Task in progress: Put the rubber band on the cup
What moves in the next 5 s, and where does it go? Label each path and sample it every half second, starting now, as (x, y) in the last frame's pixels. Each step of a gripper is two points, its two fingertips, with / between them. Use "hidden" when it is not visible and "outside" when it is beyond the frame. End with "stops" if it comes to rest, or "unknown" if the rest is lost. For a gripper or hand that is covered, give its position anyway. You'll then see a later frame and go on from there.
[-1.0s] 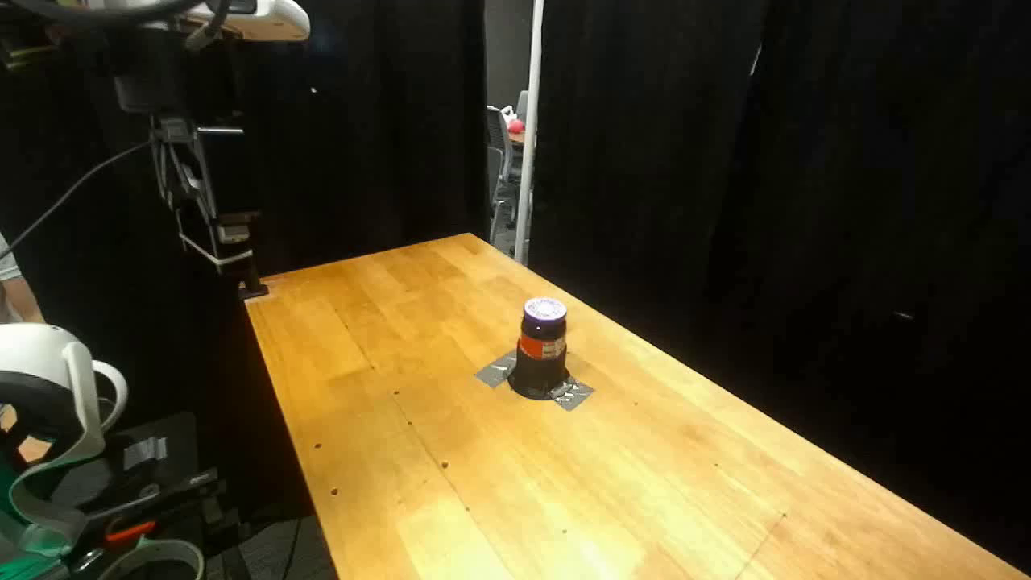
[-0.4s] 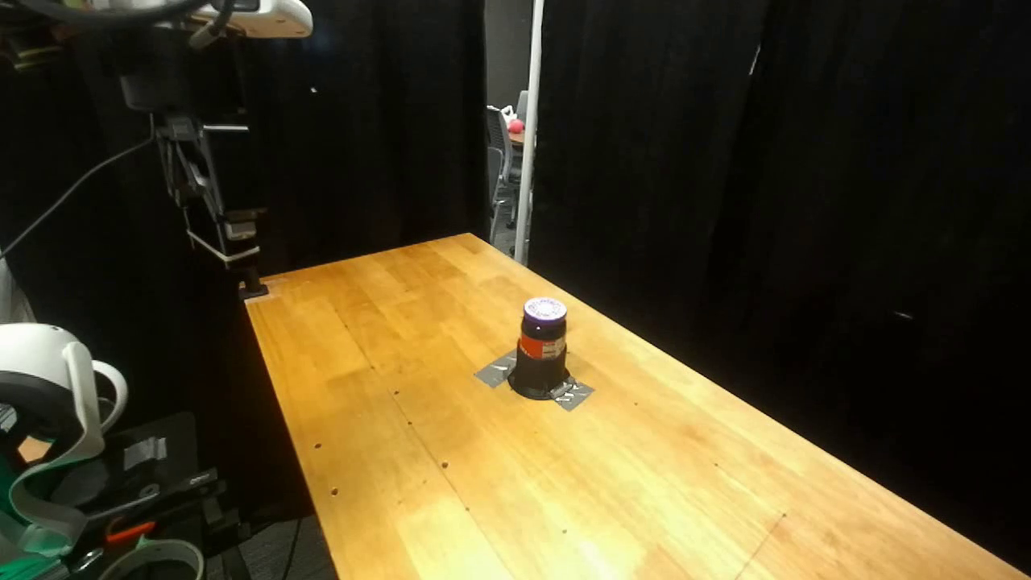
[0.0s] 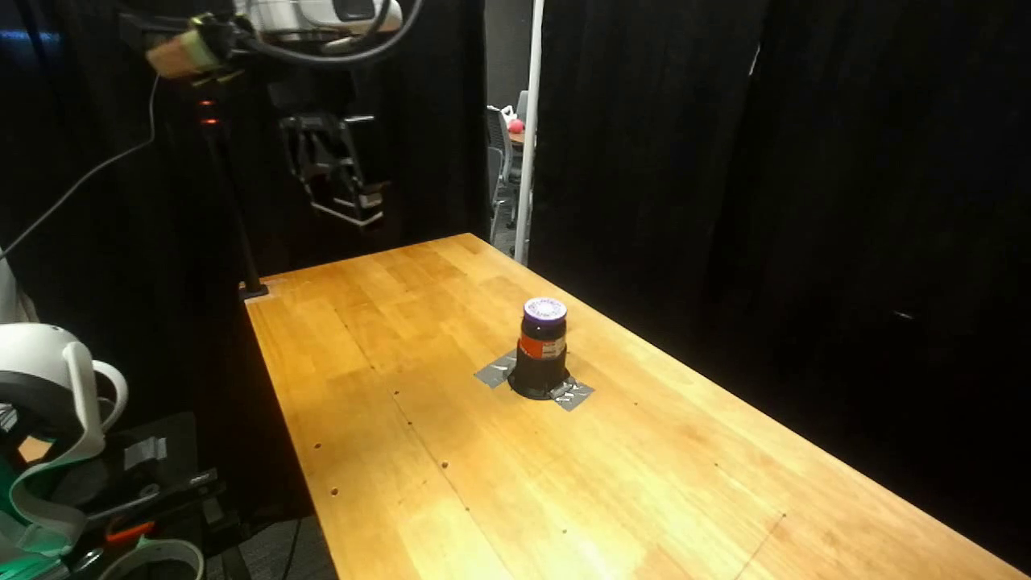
thin pale rubber band: (346, 211) (450, 224) (512, 246) (529, 269) (546, 291) (557, 311) (555, 316) (547, 319) (534, 325) (529, 335) (531, 338)
gripper: (369, 229)/(327, 217) (477, 238)/(435, 224) (536, 262)/(494, 246) (563, 291)/(522, 272) (576, 312)/(536, 292) (580, 329)/(540, 308) (574, 337)/(534, 316) (569, 336)/(530, 313) (553, 345)/(515, 318) (541, 355)/(508, 328) (531, 346)/(519, 337)

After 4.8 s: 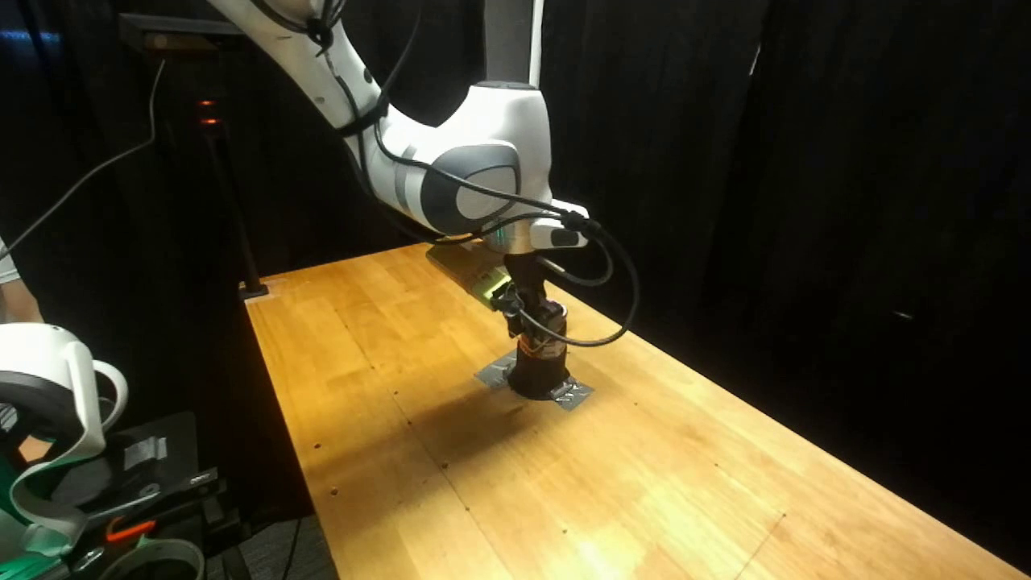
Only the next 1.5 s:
gripper: (536, 351)/(516, 334) (538, 334)/(535, 331) (543, 323)/(539, 319) (518, 314)/(514, 310)

